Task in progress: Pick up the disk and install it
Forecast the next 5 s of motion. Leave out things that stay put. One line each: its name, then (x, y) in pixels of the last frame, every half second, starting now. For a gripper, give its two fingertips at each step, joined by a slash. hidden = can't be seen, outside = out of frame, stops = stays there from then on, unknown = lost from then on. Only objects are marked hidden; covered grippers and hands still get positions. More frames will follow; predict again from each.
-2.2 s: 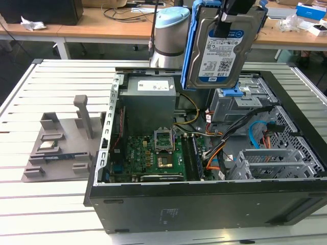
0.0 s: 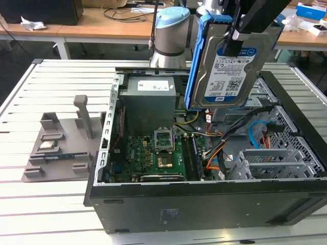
hard disk in blue caddy: (232, 62) (234, 66) (237, 70) (240, 75) (245, 82) (251, 90) (257, 98) (264, 104) (273, 107) (281, 111) (289, 115)
gripper: (226, 43)/(233, 52) (229, 47)/(235, 57) (231, 51)/(238, 61) (233, 55)/(241, 66) (237, 64)/(245, 76) (237, 81)/(244, 94) (251, 82)/(258, 95) (268, 85)/(276, 97) (272, 91)/(280, 103) (281, 95)/(290, 107) (299, 98)/(308, 110)

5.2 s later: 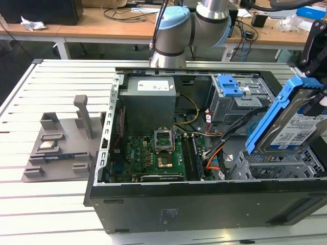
hard disk in blue caddy: (293, 116) (293, 117) (294, 117) (294, 117) (294, 119) (289, 126) (283, 134) (280, 139) (276, 144) (271, 152) (264, 164)
gripper: (301, 98)/(311, 110) (302, 98)/(312, 110) (302, 98)/(312, 110) (303, 99)/(313, 111) (302, 102)/(312, 114) (297, 108)/(306, 120) (291, 115)/(299, 127) (285, 120)/(293, 132) (280, 126)/(287, 138) (278, 129)/(285, 141) (278, 129)/(285, 142)

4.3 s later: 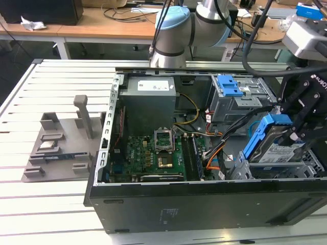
hard disk in blue caddy: (274, 147) (267, 159) (262, 167) (259, 173) stops
gripper: (278, 129)/(285, 141) (278, 129)/(285, 141) (277, 127)/(286, 143) (279, 131)/(283, 140) (281, 135)/(281, 135) (281, 135)/(281, 136) (281, 135)/(281, 136) (284, 135)/(284, 135) (292, 135)/(292, 135) (295, 132)/(296, 132) (292, 126)/(292, 127)

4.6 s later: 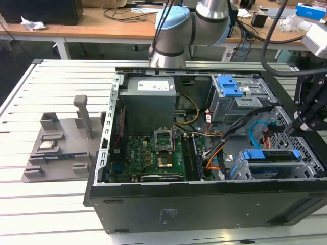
gripper: (295, 131)/(295, 131) (292, 126)/(292, 126) (292, 125)/(292, 125) (291, 125)/(291, 125) (291, 124)/(291, 124) (291, 124)/(291, 124) (288, 123)/(289, 123) (288, 123)/(288, 123) (286, 121)/(290, 126) (283, 120)/(288, 127) (279, 124)/(284, 131)

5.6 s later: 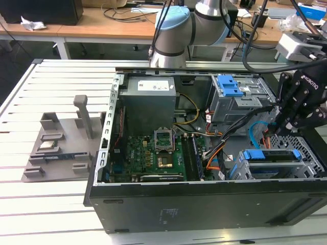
black power connector with orange wires: (269, 133) (267, 132) (267, 132) (268, 133) (271, 136) (275, 139) (278, 142) (281, 144) stops
gripper: (278, 125)/(283, 132) (280, 128)/(281, 130) (280, 128)/(281, 130) (280, 129)/(282, 132) (285, 136)/(287, 139) (288, 141)/(289, 143) (288, 142)/(290, 145) (288, 144)/(289, 147) stops

